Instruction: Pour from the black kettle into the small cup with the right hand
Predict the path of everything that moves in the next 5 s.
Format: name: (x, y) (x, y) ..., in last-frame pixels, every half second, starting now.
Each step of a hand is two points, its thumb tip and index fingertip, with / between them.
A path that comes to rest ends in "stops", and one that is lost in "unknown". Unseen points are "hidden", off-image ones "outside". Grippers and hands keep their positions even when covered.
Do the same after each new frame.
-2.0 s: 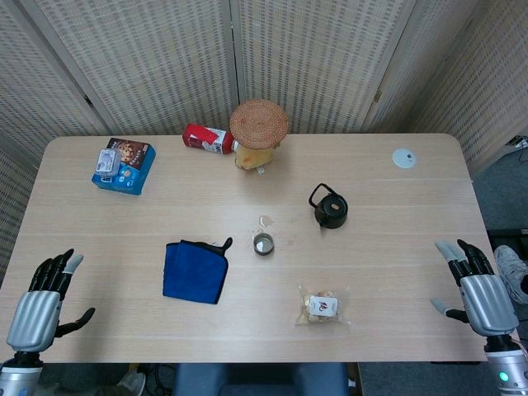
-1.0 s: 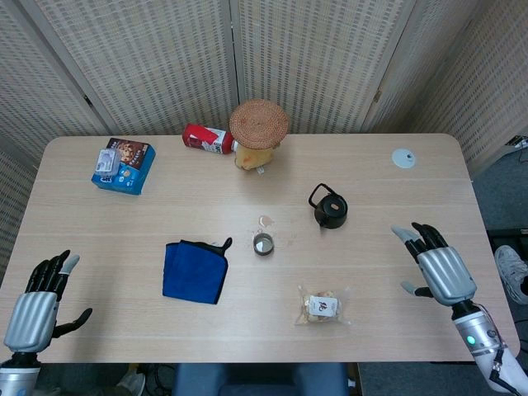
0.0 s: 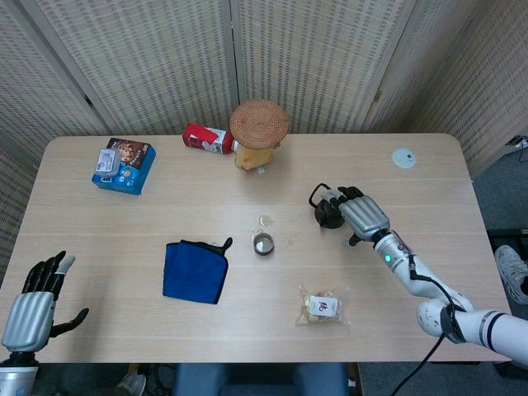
black kettle: (330, 209) (330, 209) (331, 211) (334, 216) (341, 224) (346, 232) (349, 234) (349, 235) (347, 236) (338, 239) (328, 242)
left robot hand: (87, 309)/(73, 257) (83, 309)/(69, 256) (80, 310)/(65, 256) (77, 310)/(62, 257) (79, 310)/(63, 257) (80, 310)/(65, 257) (82, 310)/(67, 257) (84, 311)/(69, 258) (83, 312)/(68, 259) (81, 313)/(67, 260) (79, 314)/(63, 261)
right robot hand: (343, 243)/(321, 195) (329, 232)/(310, 186) (323, 229)/(305, 184) (325, 229)/(308, 184) (331, 229)/(314, 184) (344, 237)/(325, 189) (369, 246)/(348, 196) (384, 254)/(362, 204) (384, 264)/(362, 216) (377, 271)/(352, 224) (366, 273)/(343, 227)

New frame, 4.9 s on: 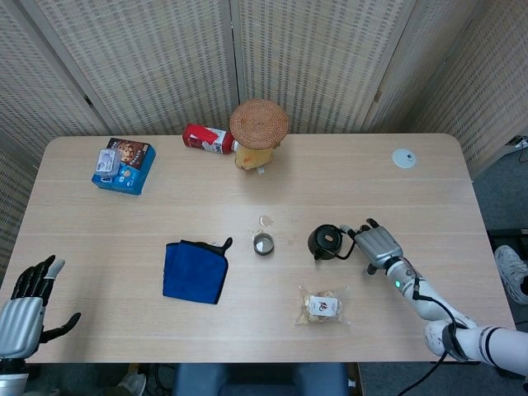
black kettle: (328, 242) (328, 242) (328, 242) (329, 243) (331, 245) (334, 246) (336, 248) (335, 250) (335, 252) (337, 255) (337, 258)
left robot hand: (79, 314)/(64, 261) (79, 315)/(63, 262) (79, 316)/(63, 263) (79, 317)/(62, 263) (78, 317)/(62, 264) (78, 317)/(62, 264) (76, 317)/(60, 265) (71, 318)/(53, 265) stops
right robot hand: (365, 275)/(342, 227) (370, 266)/(349, 228) (357, 273)/(337, 245) (358, 275)/(338, 249) (360, 279)/(340, 253) (363, 283)/(343, 257) (362, 283)/(345, 259) (350, 274)/(340, 259) (340, 268)/(333, 257) (329, 266)/(336, 255) (326, 266)/(336, 254)

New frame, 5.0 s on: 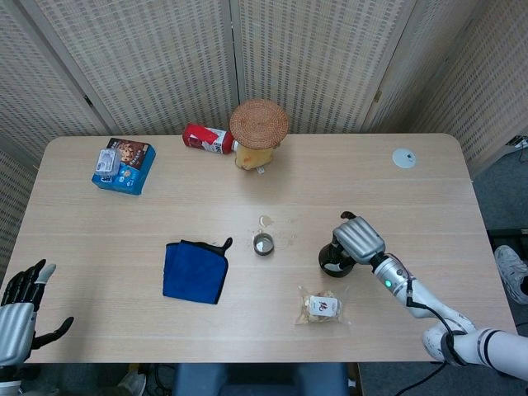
black kettle: (337, 258) (341, 262) (337, 253) (325, 246) (306, 235) (290, 225) (286, 220) (283, 217) (281, 215) (279, 213) (277, 212)
left robot hand: (73, 318)/(54, 266) (73, 318)/(54, 266) (72, 318)/(53, 266) (70, 318)/(51, 266) (68, 320)/(48, 267) (64, 322)/(42, 269) (60, 324)/(37, 272) (58, 325)/(34, 273) (56, 326)/(31, 274) stops
right robot hand: (326, 266)/(336, 254) (328, 257)/(338, 252) (324, 246)/(333, 245) (309, 240)/(319, 241) (288, 231)/(295, 233) (269, 227)/(276, 230) (263, 230)/(268, 229) (259, 234)/(264, 230) (257, 239)/(262, 230) stops

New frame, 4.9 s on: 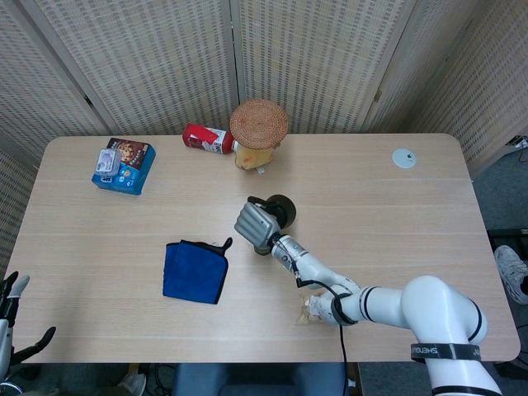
black kettle: (277, 212) (276, 211) (276, 212) (276, 213) (276, 214) (279, 216) (286, 219) (309, 224) (334, 228) (338, 232) (335, 233)
left robot hand: (54, 328)/(29, 276) (54, 328)/(28, 276) (53, 328)/(27, 277) (52, 328)/(27, 277) (52, 329)/(26, 278) (52, 329)/(26, 278) (55, 327)/(30, 276) (63, 325)/(41, 272) (71, 324)/(51, 271) (74, 324)/(55, 271) (75, 325)/(56, 272)
right robot hand: (256, 241)/(260, 231) (256, 242)/(259, 231) (256, 243)/(259, 232) (256, 245)/(259, 234) (256, 245)/(259, 234) (257, 243)/(261, 234) (263, 229)/(269, 228) (290, 218)/(299, 222) (318, 218)/(327, 222) (326, 227)/(335, 224) (325, 236)/(335, 226)

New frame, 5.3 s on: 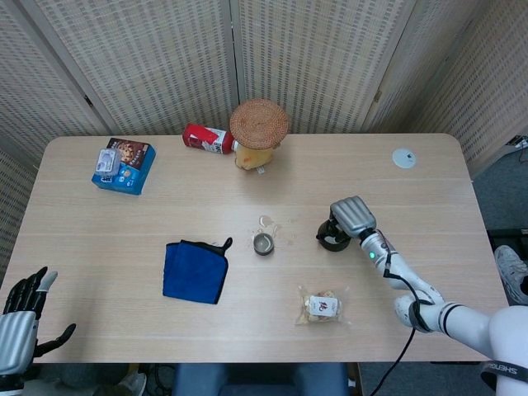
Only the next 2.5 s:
left robot hand: (75, 325)/(56, 272) (73, 326)/(55, 274) (71, 325)/(52, 274) (73, 321)/(55, 269) (81, 315)/(66, 263) (92, 310)/(80, 257)
right robot hand: (326, 238)/(336, 227) (327, 243)/(331, 228) (327, 244)/(325, 217) (336, 243)/(328, 212) (370, 250)/(362, 218) (413, 271)/(408, 238)

